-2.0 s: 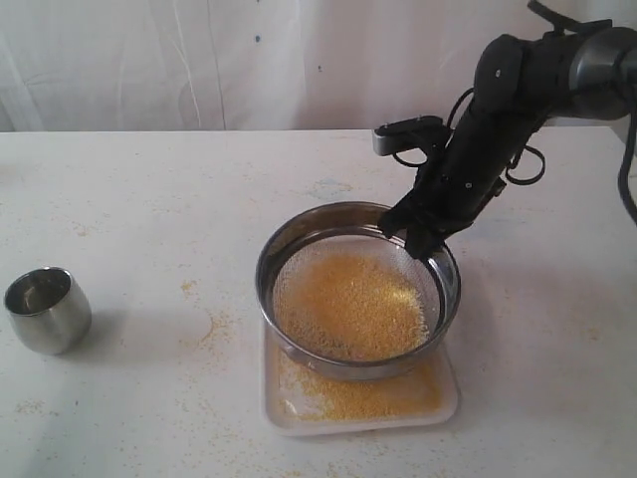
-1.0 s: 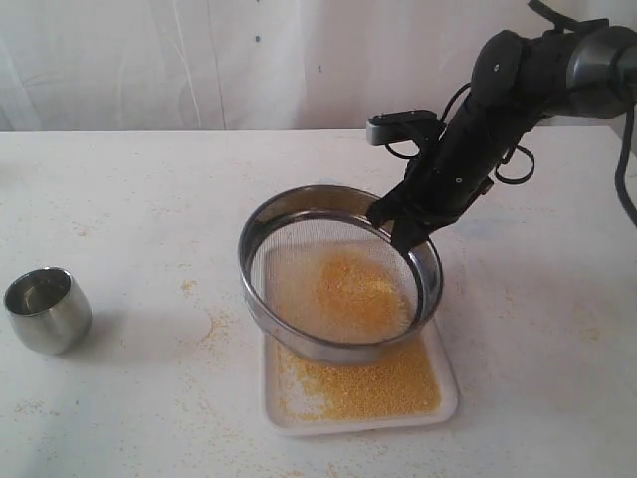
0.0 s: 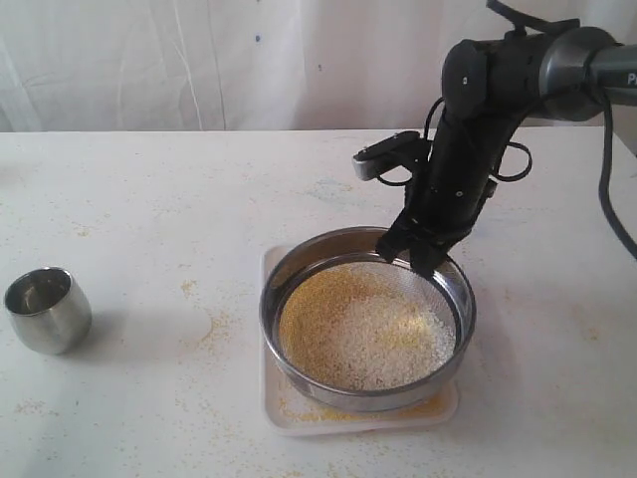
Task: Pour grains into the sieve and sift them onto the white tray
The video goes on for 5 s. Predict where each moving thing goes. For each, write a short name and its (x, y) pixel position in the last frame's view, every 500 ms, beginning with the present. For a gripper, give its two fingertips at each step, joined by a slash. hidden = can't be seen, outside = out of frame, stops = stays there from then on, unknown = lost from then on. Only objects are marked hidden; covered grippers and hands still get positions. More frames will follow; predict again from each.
round metal sieve: (368, 319) (349, 294) (331, 290) (325, 317) (327, 314) (313, 305) (306, 303) (338, 328) (330, 335) (332, 334) (334, 322)
robot's right gripper: (419, 273)/(421, 271) (408, 260)/(411, 258) (385, 255)/(388, 254) (370, 264)/(372, 263) (384, 270)/(386, 268) (372, 270)/(374, 268) (363, 266)/(366, 264) (386, 273)/(388, 271) (380, 278)/(383, 277) (386, 279)/(388, 277) (395, 275)/(398, 274)

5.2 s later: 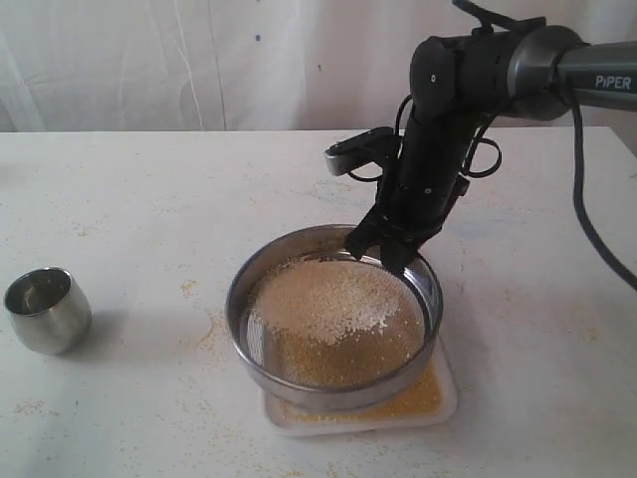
round metal sieve: (334, 318) (307, 298) (317, 288) (327, 279) (333, 279) (340, 296) (355, 312) (358, 324) (361, 323) (350, 276) (340, 261)
robot's right gripper: (387, 275)/(390, 274) (369, 256)/(372, 254) (375, 246)/(378, 245) (378, 231)/(381, 230) (386, 231)/(389, 230) (391, 233)/(394, 231) (398, 261)/(401, 259) (406, 277)/(409, 276) (427, 282)/(430, 281) (400, 225)/(403, 224) (399, 234)/(401, 232)

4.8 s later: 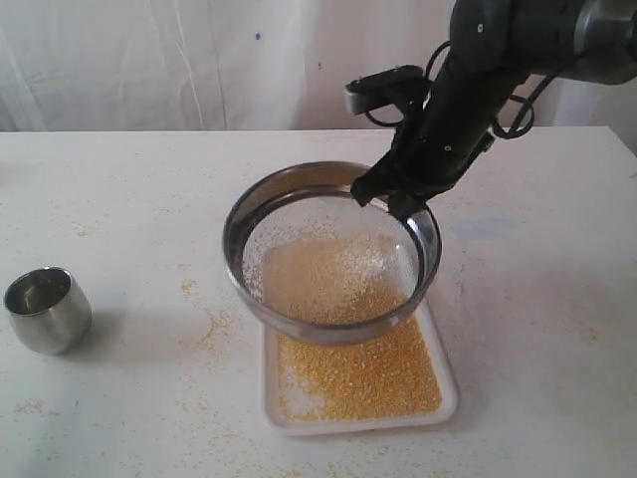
round metal sieve: (331, 253) (353, 272) (346, 290) (356, 273) (353, 292) (345, 304) (342, 319) stops
robot's right gripper: (397, 214)/(400, 212) (407, 231)/(410, 230) (397, 238)/(399, 237) (412, 241)/(415, 240) (410, 234)/(413, 233) (400, 264)/(403, 263) (393, 280)/(402, 275) (390, 245)/(418, 231) (472, 237)/(474, 236) (562, 322)/(562, 322) (629, 299)/(629, 299)

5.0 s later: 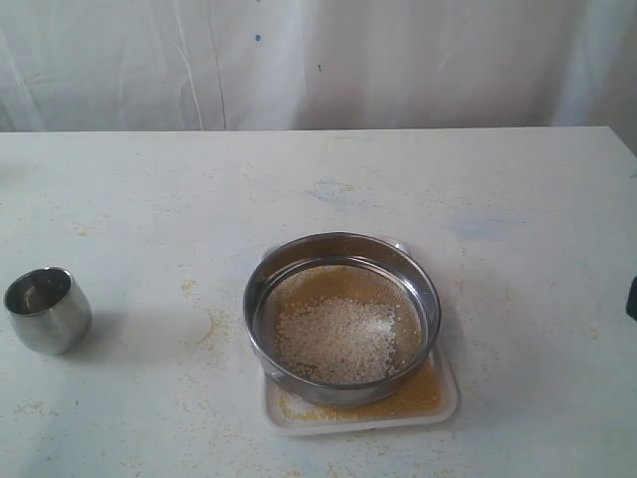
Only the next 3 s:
robot's right gripper: (629, 299)/(629, 299) outside (635, 369)/(635, 369) (635, 372)/(635, 372) stops

